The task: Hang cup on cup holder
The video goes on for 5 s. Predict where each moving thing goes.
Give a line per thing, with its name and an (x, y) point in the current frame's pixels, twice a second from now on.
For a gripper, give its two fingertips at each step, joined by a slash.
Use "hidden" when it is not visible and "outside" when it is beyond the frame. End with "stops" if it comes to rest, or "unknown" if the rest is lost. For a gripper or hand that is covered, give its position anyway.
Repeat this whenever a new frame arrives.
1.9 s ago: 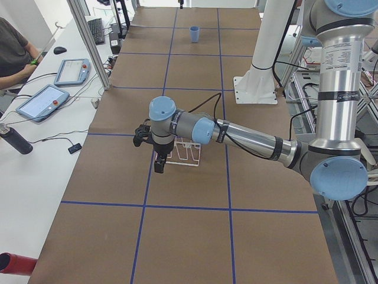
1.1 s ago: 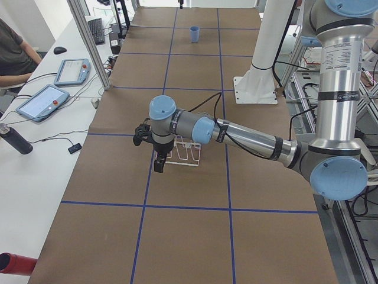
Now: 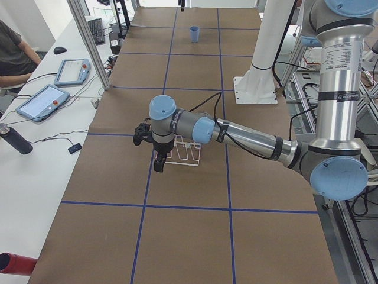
light blue cup: (194, 34) (194, 34) (194, 34) (194, 34) (194, 34) (193, 32) (191, 30) (189, 28) (186, 26) (183, 23) (181, 22)
robot's left gripper: (161, 171)/(167, 153) (161, 169)/(167, 152) (161, 169)/(167, 151) (161, 169)/(167, 151) (161, 169)/(167, 151) (161, 169)/(167, 151) (161, 168)/(167, 151) (154, 157)/(161, 140) (148, 122)/(154, 106) (156, 95)/(159, 80) (163, 85)/(165, 69)
robot's right gripper: (181, 11)/(179, 5) (184, 17)/(182, 11) (191, 22)/(187, 18) (193, 26)/(190, 22) (192, 29)/(189, 25) (192, 30)/(191, 28) (191, 27)/(191, 27) (186, 24)/(186, 23) (179, 21)/(179, 21) stops

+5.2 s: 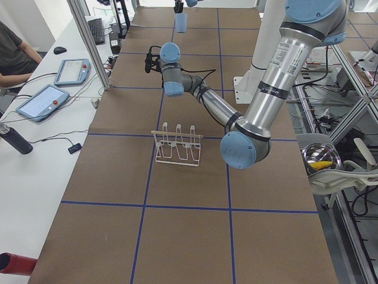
light blue cup: (181, 22) (186, 31) (192, 39) (192, 40) (189, 35) (188, 31) (188, 28) (187, 25) stops
robot's left gripper: (164, 84)/(166, 68) (165, 84)/(167, 68) (165, 83)/(167, 67) (171, 73)/(170, 57) (178, 55)/(175, 38) (181, 46)/(177, 30) (182, 44)/(178, 28) (185, 41)/(179, 26) (186, 40)/(181, 25) (188, 39)/(182, 25) (189, 37)/(185, 25)
robot's right gripper: (178, 20)/(178, 20) (183, 25)/(183, 26) (194, 43)/(193, 43) (190, 40)/(190, 41) (188, 37)/(188, 38) (188, 36)/(188, 36) (188, 32)/(188, 33) stops

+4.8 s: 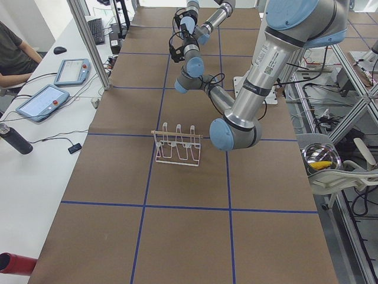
light blue cup: (187, 25) (183, 26) (179, 26) (167, 37) (149, 56) (131, 75) (134, 84) (137, 94) (139, 103) (149, 110) (157, 116)
robot's left gripper: (188, 38)/(184, 25) (191, 38)/(187, 27) (188, 36)/(184, 26) (169, 45)/(166, 33) (148, 66)/(147, 51) (133, 81)/(135, 68) (132, 92)/(135, 80) (134, 96)/(137, 84) (140, 105)/(143, 94) (152, 112)/(155, 103) (156, 116)/(160, 107)
robot's right gripper: (187, 31)/(188, 32) (185, 28)/(188, 35) (184, 21)/(188, 36) (181, 18)/(183, 31) (173, 21)/(172, 29) (167, 12)/(165, 15) (164, 10)/(163, 10) (162, 10)/(160, 7) (165, 6)/(163, 1) (168, 5)/outside (168, 6)/(165, 1)

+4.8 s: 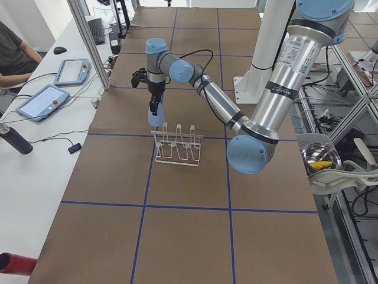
light blue cup: (156, 115) (160, 117) (162, 119) (164, 121) (166, 123) (166, 126) (167, 130) stops
robot's left gripper: (155, 115)/(158, 106) (159, 118)/(162, 109) (161, 118)/(164, 110) (163, 120)/(166, 112) (164, 124)/(168, 115) (165, 125)/(168, 117) (164, 125)/(167, 115) (152, 130)/(160, 119) (144, 153)/(154, 138) (142, 166)/(152, 150) (144, 165)/(152, 147)
robot's right gripper: (168, 6)/(165, 0) (169, 7)/(165, 2) (169, 8)/(165, 3) (169, 8)/(165, 3) (169, 8)/(165, 3) (169, 8)/(165, 3) (169, 8)/(165, 3) (169, 3)/outside (172, 0)/outside (181, 1)/outside (183, 6)/(180, 1)

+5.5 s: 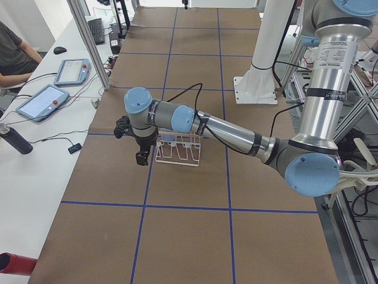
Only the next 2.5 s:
robot's left gripper: (145, 164)/(154, 146) (145, 167)/(154, 150) (152, 176)/(160, 158) (159, 184)/(166, 166) (157, 180)/(164, 162) (160, 182)/(167, 163)

